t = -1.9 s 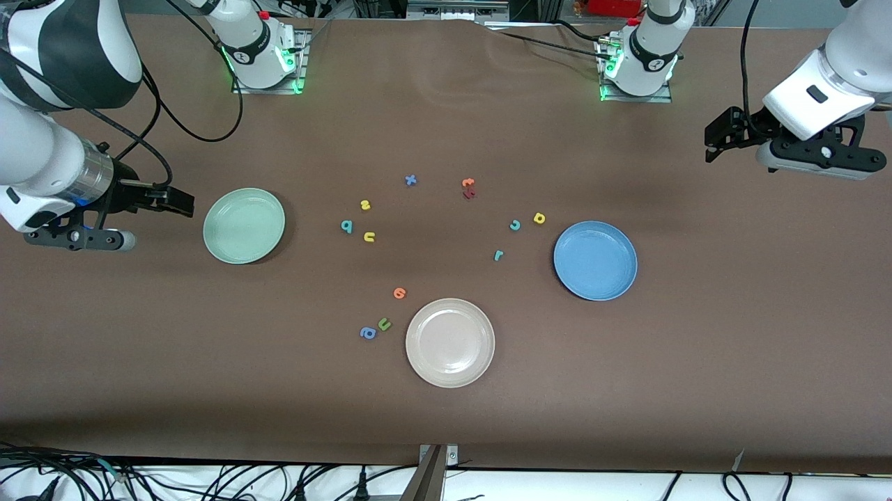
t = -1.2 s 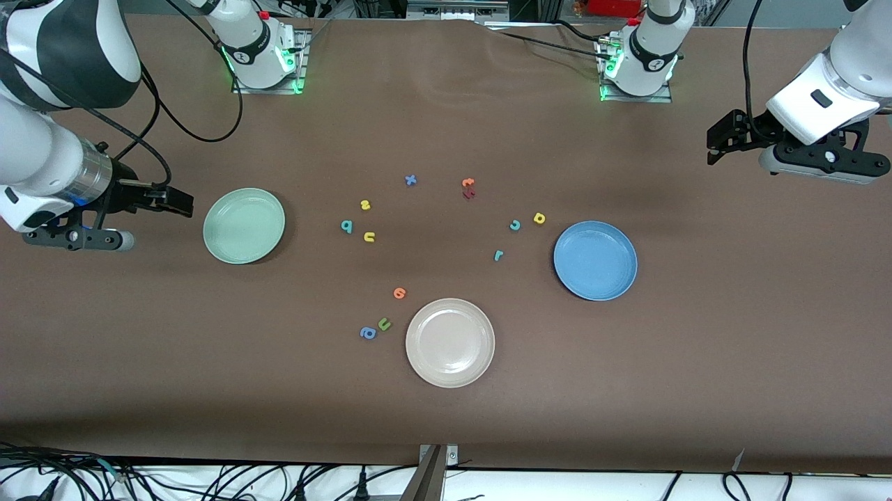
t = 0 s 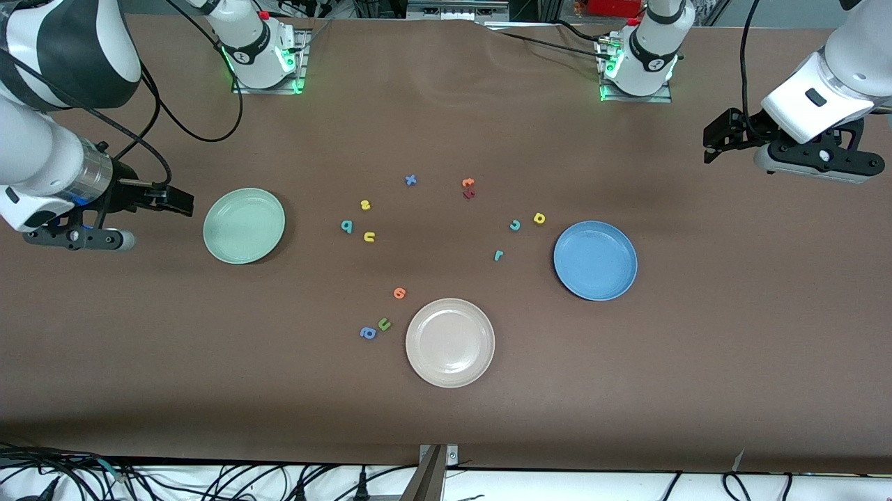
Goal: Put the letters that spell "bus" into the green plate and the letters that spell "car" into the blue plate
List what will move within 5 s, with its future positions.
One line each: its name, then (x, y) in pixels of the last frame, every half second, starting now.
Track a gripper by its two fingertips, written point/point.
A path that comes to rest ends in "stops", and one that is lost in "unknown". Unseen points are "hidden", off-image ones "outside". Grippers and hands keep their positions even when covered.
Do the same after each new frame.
robot's left gripper: (708, 158)/(765, 167) (708, 158)/(765, 167) (708, 157)/(765, 167) (708, 157)/(765, 167) (707, 157)/(765, 166) (709, 152)/(767, 162) (709, 152)/(768, 162) (708, 156)/(766, 167) (708, 157)/(766, 167) (705, 160)/(762, 171) (614, 198)/(661, 215)
robot's right gripper: (138, 208)/(189, 211) (139, 207)/(189, 211) (138, 207)/(189, 211) (139, 207)/(190, 210) (140, 206)/(190, 210) (140, 206)/(190, 210) (140, 205)/(190, 209) (140, 204)/(191, 209) (202, 191)/(248, 204) (290, 196)/(328, 212) (331, 189)/(358, 211)

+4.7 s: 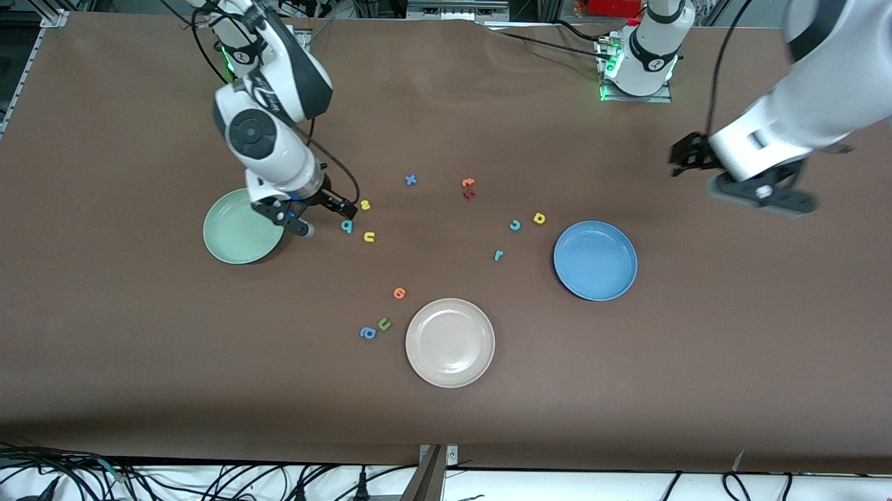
teal letter c: (514, 224) (514, 224) (514, 224) hidden hidden hidden hidden hidden (602, 287) stops
robot's left gripper: (676, 171)/(730, 184) (578, 219)/(620, 236) (527, 228)/(559, 245) (503, 217)/(530, 234) (501, 214)/(523, 229) (506, 218)/(519, 228) (508, 221)/(516, 228) (552, 236)/(561, 242) (572, 241)/(592, 258) (524, 206)/(554, 227) (526, 205)/(550, 223)
robot's right gripper: (315, 197)/(348, 214) (339, 190)/(361, 214) (355, 192)/(372, 218) (364, 191)/(378, 213) (360, 193)/(373, 212) (362, 195)/(372, 209) (366, 199)/(371, 206) (333, 196)/(339, 203) (262, 207)/(271, 212) (223, 212)/(233, 215) (213, 210)/(240, 219)

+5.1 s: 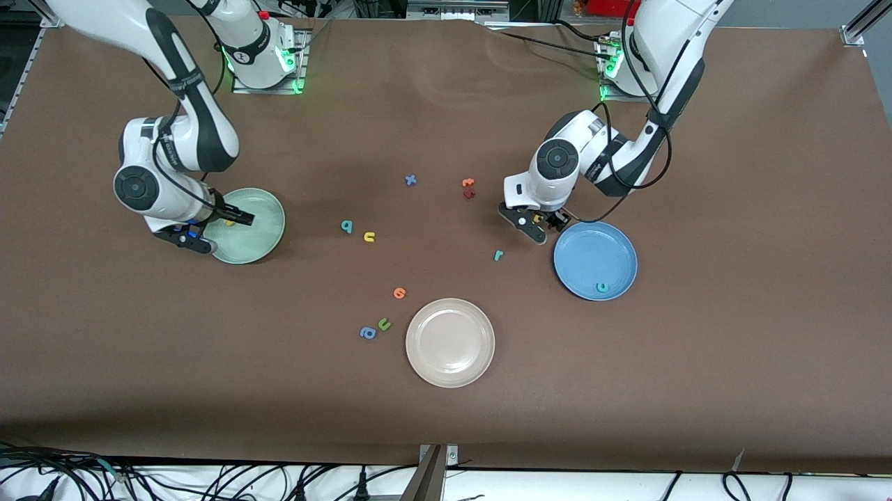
teal letter b: (347, 225) (347, 225) (347, 225) (347, 225) (331, 225) (304, 225) (268, 218) (252, 209) stops
yellow letter a: (538, 218) hidden hidden hidden hidden hidden hidden (573, 276) stops
robot's left gripper: (527, 206)/(550, 225) (532, 211)/(550, 226) (537, 217)/(545, 224) (548, 231)/(556, 239) (577, 250)/(585, 262) (557, 235)/(583, 264) (524, 233)/(562, 249) (498, 227)/(535, 235) (486, 244)/(519, 252) (490, 247)/(508, 252) (493, 249)/(505, 253)
robot's right gripper: (216, 206)/(248, 218) (296, 202)/(326, 219) (323, 215)/(355, 221) (329, 221)/(355, 223) (337, 224)/(348, 225) (327, 226)/(336, 227) (250, 212)/(261, 215) (243, 202)/(253, 203) (235, 205)/(264, 210) (297, 203)/(328, 218) (341, 227)/(374, 236)

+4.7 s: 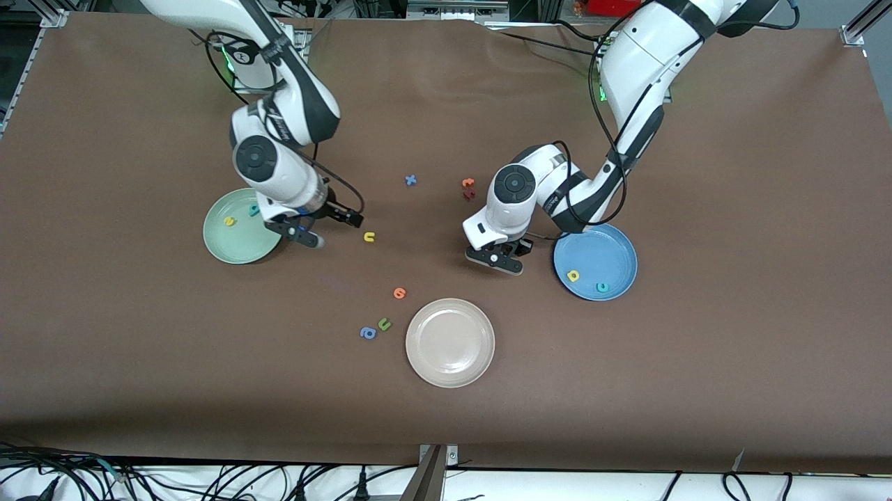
yellow letter u: (369, 237) (369, 237) (369, 237) hidden hidden hidden hidden hidden (245, 227) stops
robot's left gripper: (492, 248)/(507, 253) (496, 252)/(503, 254) (506, 256)/(513, 258) (572, 258)/(579, 261) (567, 262)/(601, 273) (636, 254)/(687, 261) (696, 232)/(753, 239) (716, 187)/(774, 197) (713, 162)/(772, 172) (711, 158)/(770, 169) (699, 153)/(756, 165)
robot's right gripper: (323, 210)/(355, 223) (347, 233)/(380, 239) (354, 235)/(379, 239) (361, 238)/(372, 239) (331, 235)/(341, 237) (253, 229)/(265, 230) (237, 227)/(248, 227) (231, 230)/(254, 230) (185, 220)/(226, 220) (126, 198)/(174, 198) (93, 191)/(146, 192)

